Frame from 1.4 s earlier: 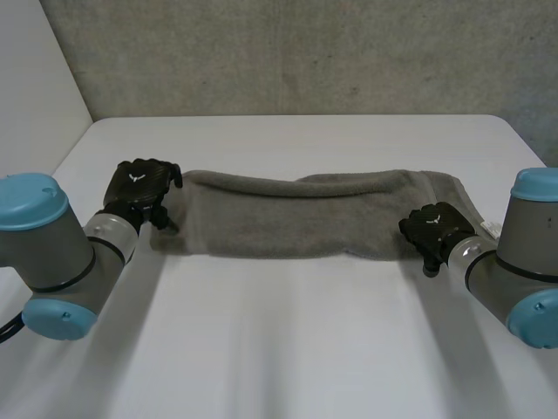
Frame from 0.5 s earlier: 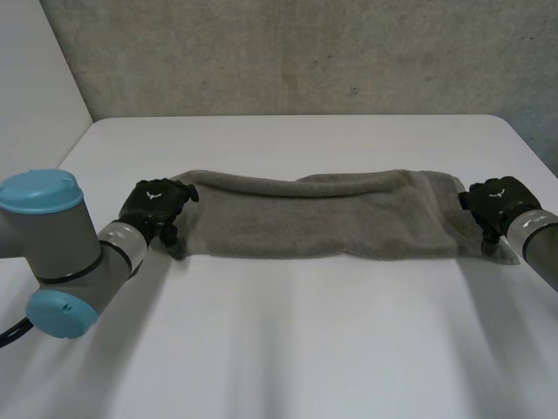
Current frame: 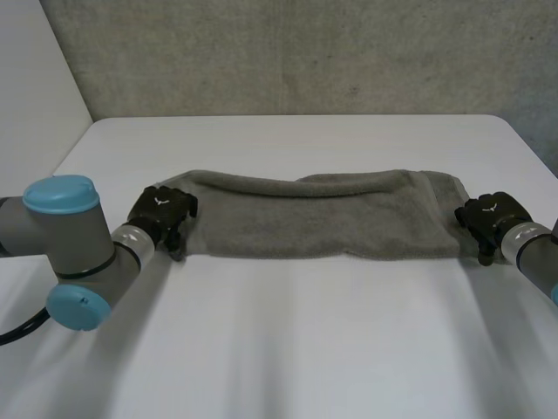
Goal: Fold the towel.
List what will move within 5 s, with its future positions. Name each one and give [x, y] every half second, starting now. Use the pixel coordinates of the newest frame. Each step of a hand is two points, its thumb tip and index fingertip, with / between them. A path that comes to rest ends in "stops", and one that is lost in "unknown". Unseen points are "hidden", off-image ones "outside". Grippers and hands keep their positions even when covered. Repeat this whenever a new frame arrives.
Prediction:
grey towel: [324, 216] [318, 219] [311, 221] [307, 150] [300, 192] [302, 251] [312, 251] [314, 246] [312, 237] [310, 229] [301, 178]
left robot hand: [178, 258]/[194, 215] [165, 218]/[179, 185] [153, 179]/[165, 154] [126, 106]/[138, 80] [131, 148]/[147, 125] [145, 231]/[167, 199] [145, 280]/[177, 228] [143, 281]/[175, 229] [139, 251]/[164, 211] [135, 220]/[153, 193] outside
right robot hand: [485, 262]/[459, 222] [492, 220]/[469, 186] [500, 177]/[478, 150] [498, 120]/[477, 89] [481, 152]/[459, 123] [468, 200]/[447, 175] [461, 213]/[442, 188] [465, 208]/[445, 183] [475, 192]/[455, 166] [486, 175]/[465, 149] outside

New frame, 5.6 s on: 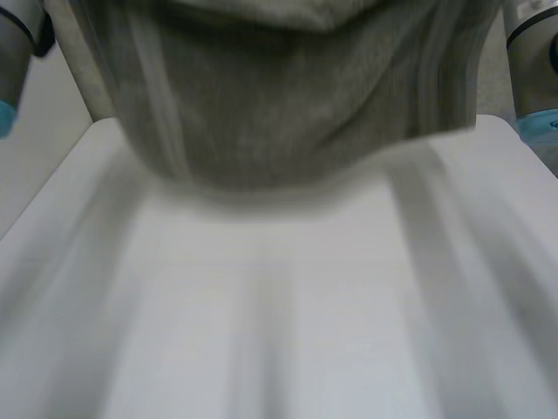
grey towel: [283, 83] [291, 177] [299, 215] [303, 217] [305, 220] [307, 223] [309, 215] [310, 207] [312, 199] [307, 216] [301, 233]
left robot hand: outside [134, 248]/[146, 226] [138, 223]/[148, 201] [139, 204]/[147, 182] [137, 201]/[145, 179] [134, 198]/[142, 176] [131, 195]/[139, 173] [128, 192]/[136, 171] [125, 189]/[133, 168] [126, 192]/[133, 170] [127, 194]/[133, 172]
right robot hand: outside [448, 271]/[420, 242] [446, 245]/[428, 220] [448, 248]/[433, 221] [455, 279]/[432, 248] [461, 311]/[431, 274] [482, 290]/[454, 253] [502, 269]/[478, 232] [523, 248]/[501, 210] [505, 238]/[485, 209] [486, 228]/[468, 208]

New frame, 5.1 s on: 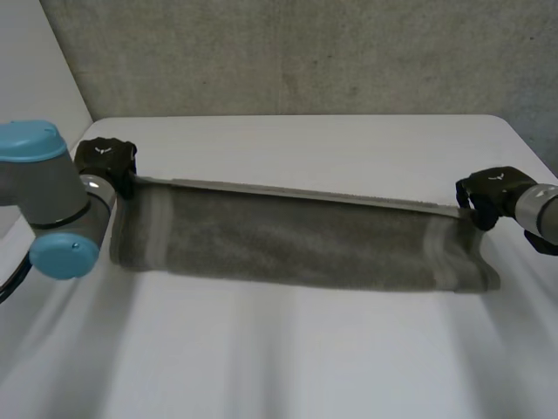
grey towel: [300, 237] [302, 239] [302, 239] [318, 240] [330, 242] [323, 248] [319, 252] [316, 253] [311, 251] [293, 245] [294, 249]
left robot hand: [127, 195]/[133, 173] [146, 211]/[147, 141] [148, 243]/[158, 168] [151, 246]/[159, 169] [153, 244]/[161, 166] [157, 226]/[166, 143] [193, 229]/[209, 144] [241, 246]/[266, 161] [236, 250]/[258, 165] [194, 215]/[206, 123] [215, 230]/[228, 142]
right robot hand: [482, 226]/[465, 208] [472, 225]/[451, 165] [494, 237]/[465, 166] [509, 253]/[486, 201] [490, 265]/[471, 230] [332, 261]/[307, 230] [325, 264]/[290, 224] [404, 273]/[365, 223] [392, 284]/[372, 248] [284, 266]/[262, 220] [311, 255]/[289, 199]

